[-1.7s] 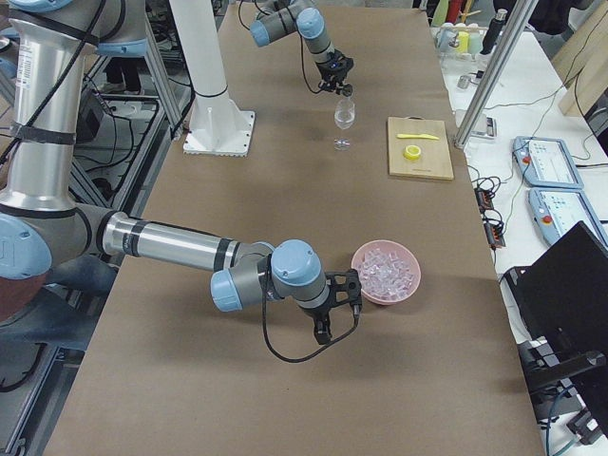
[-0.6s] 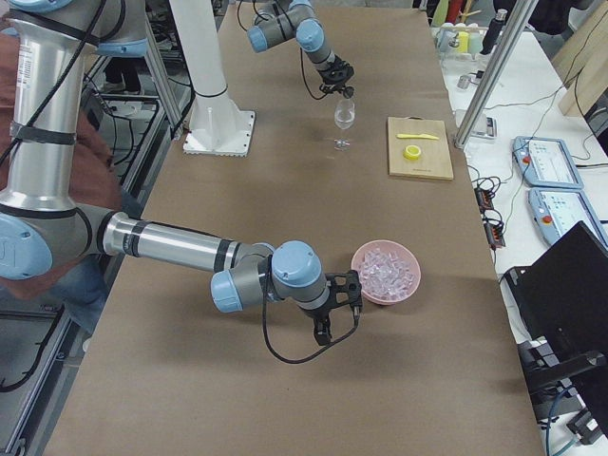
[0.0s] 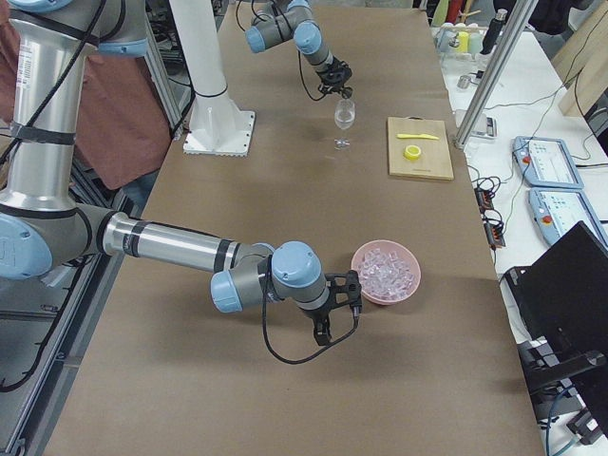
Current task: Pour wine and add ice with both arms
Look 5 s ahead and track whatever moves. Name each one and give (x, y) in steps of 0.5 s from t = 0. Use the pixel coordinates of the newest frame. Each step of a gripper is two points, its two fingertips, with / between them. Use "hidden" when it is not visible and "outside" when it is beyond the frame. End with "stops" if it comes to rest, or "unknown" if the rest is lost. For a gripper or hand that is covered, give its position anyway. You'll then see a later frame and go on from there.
steel jigger: (345, 92) (344, 91) (343, 91) (344, 89) (348, 85) (352, 82) (356, 69) (360, 57) (360, 52) (358, 49) (356, 46)
robot's left gripper: (343, 91)/(339, 95) (341, 92)/(337, 95) (341, 91)/(337, 95) (341, 90)/(337, 94) (342, 91)/(339, 94) (351, 88)/(347, 91) (359, 77)/(355, 80) (363, 64)/(359, 67) (362, 54)/(359, 57) stops
robot's right gripper: (325, 302)/(328, 337) (325, 303)/(328, 337) (325, 303)/(328, 337) (326, 301)/(329, 336) (329, 299)/(332, 333) (330, 296)/(334, 330) (336, 285)/(339, 319) (349, 275)/(353, 308) (360, 266)/(364, 298) stops

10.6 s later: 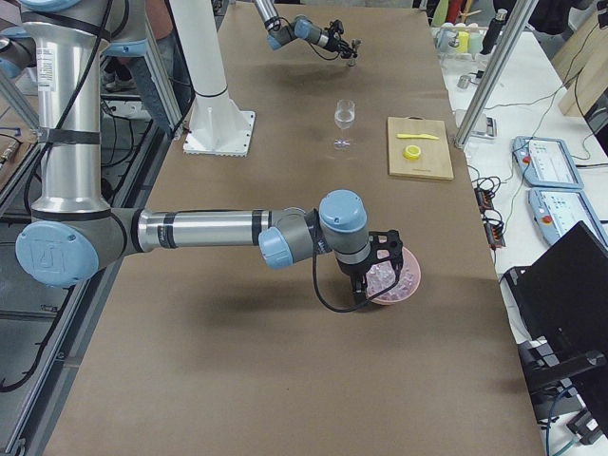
robot's left gripper: (356, 57)/(357, 60) (356, 58)/(356, 60) (353, 53)/(355, 62) (348, 46)/(350, 56) (344, 38)/(345, 47) (342, 33)/(338, 44) (350, 6)/(343, 17) outside outside stops
robot's right gripper: (361, 269)/(364, 301) (361, 269)/(364, 301) (361, 269)/(365, 301) (361, 268)/(365, 301) (361, 269)/(364, 301) (360, 269)/(363, 301) (360, 268)/(363, 300) (362, 262)/(365, 293) (376, 236)/(379, 263) (385, 251)/(390, 276) (384, 259)/(388, 282)

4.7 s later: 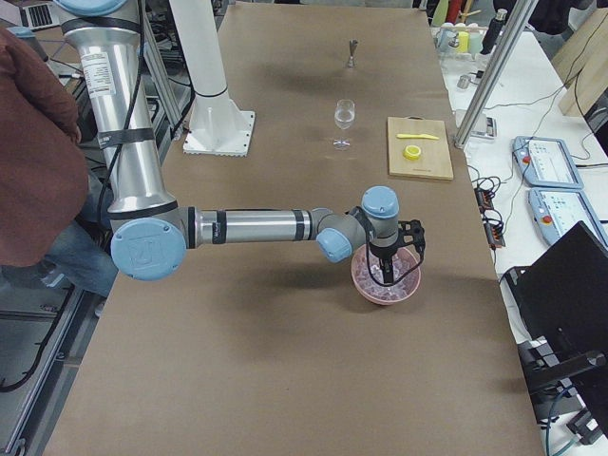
clear ice cube: hidden hidden (387, 276) (387, 277) (387, 272) (388, 227) (390, 181) (374, 147) (355, 125) (345, 109) (346, 104)
robot's right gripper: (384, 257)/(389, 281) (384, 262)/(388, 281) (382, 262)/(386, 276) (379, 266)/(384, 279) (381, 269)/(384, 277) (391, 253)/(394, 260) (393, 181)/(396, 187) (372, 140)/(373, 146) (352, 119)/(352, 124) (345, 104)/(345, 109) (347, 100)/(347, 104)

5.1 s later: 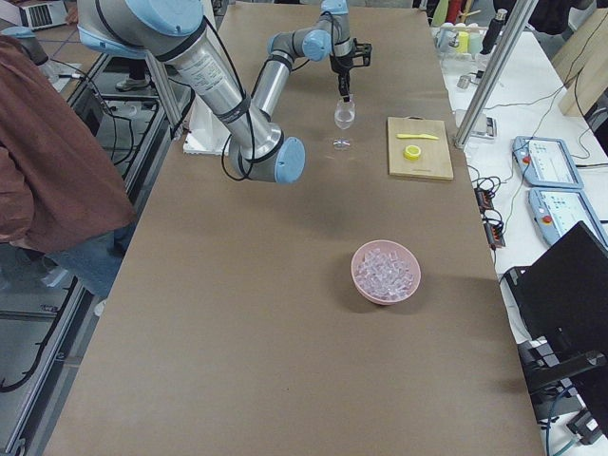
clear ice cube: (347, 104) (346, 104) (346, 105) (345, 112) (345, 119) hidden (345, 119) stops
robot's right gripper: (347, 100)/(347, 104) (347, 96)/(347, 105) (347, 91)/(346, 106) (359, 101)/(359, 116) (378, 143)/(384, 161) (375, 206)/(386, 229) (351, 263)/(360, 293) (327, 297)/(334, 330) (325, 303)/(331, 336) (332, 301)/(339, 334) (338, 294)/(345, 327)

